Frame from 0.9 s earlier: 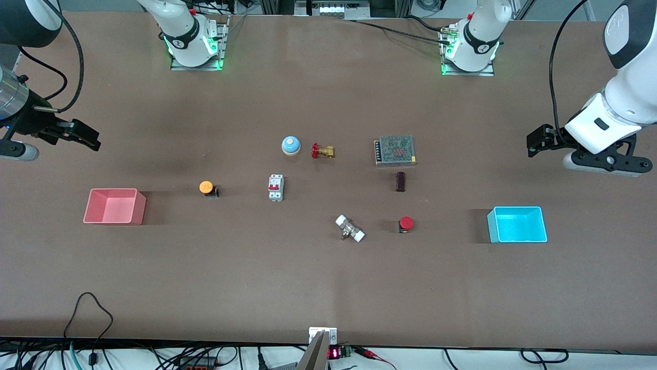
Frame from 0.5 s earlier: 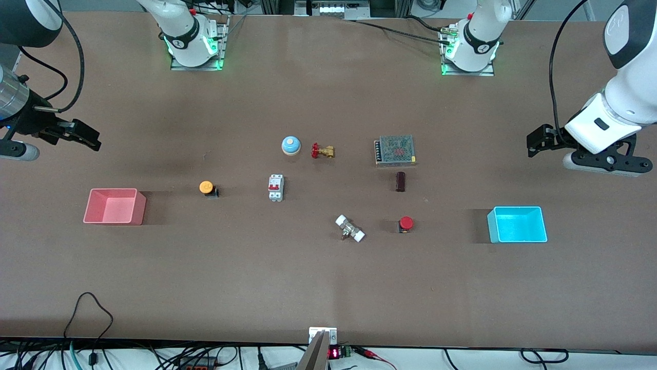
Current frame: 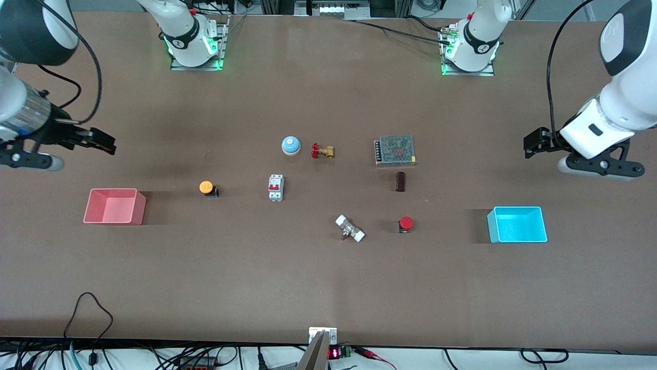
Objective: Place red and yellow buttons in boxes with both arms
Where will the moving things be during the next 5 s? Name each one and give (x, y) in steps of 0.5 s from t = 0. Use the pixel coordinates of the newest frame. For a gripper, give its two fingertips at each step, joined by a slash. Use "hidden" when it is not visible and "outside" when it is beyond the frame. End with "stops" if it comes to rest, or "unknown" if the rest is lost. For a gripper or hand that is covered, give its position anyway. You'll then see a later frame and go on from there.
red push button: (406, 224) (406, 224) (406, 224) hidden hidden hidden hidden (530, 214) (516, 215) (509, 216) (511, 218)
robot's left gripper: (527, 155)/(567, 160) (470, 172)/(505, 176) (411, 220)/(442, 224) (394, 228)/(422, 231) (394, 225)/(411, 227) (407, 231)/(418, 232) (478, 223)/(491, 224) (529, 217)/(541, 217) (510, 221)/(522, 222) (506, 222)/(517, 223) (503, 223)/(531, 225)
robot's right gripper: (76, 147)/(113, 151) (134, 171)/(167, 171) (179, 189)/(208, 190) (189, 191)/(217, 191) (193, 193)/(220, 193) (201, 194)/(216, 194) (198, 198)/(210, 198) (127, 199)/(142, 199) (94, 204)/(108, 204) (107, 215)/(120, 215) (115, 214)/(128, 213)

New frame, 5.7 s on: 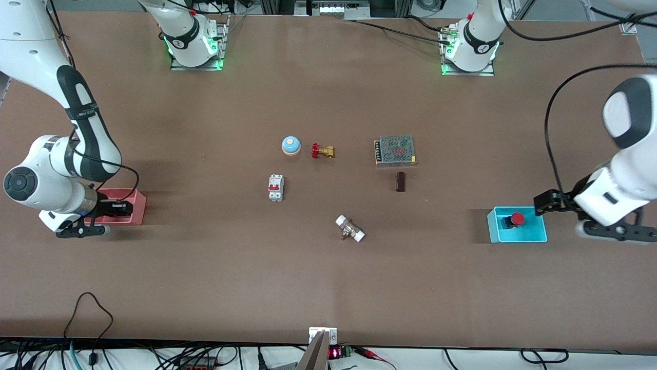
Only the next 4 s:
robot's left gripper: (538, 212)/(578, 217) (551, 187)/(592, 191) (534, 153)/(574, 159) (540, 144)/(580, 150) stops
robot's right gripper: (112, 214)/(130, 212) (100, 217)/(128, 215) (81, 208)/(112, 206) (75, 164)/(114, 161) (94, 139)/(133, 138) (69, 133)/(108, 135) stops

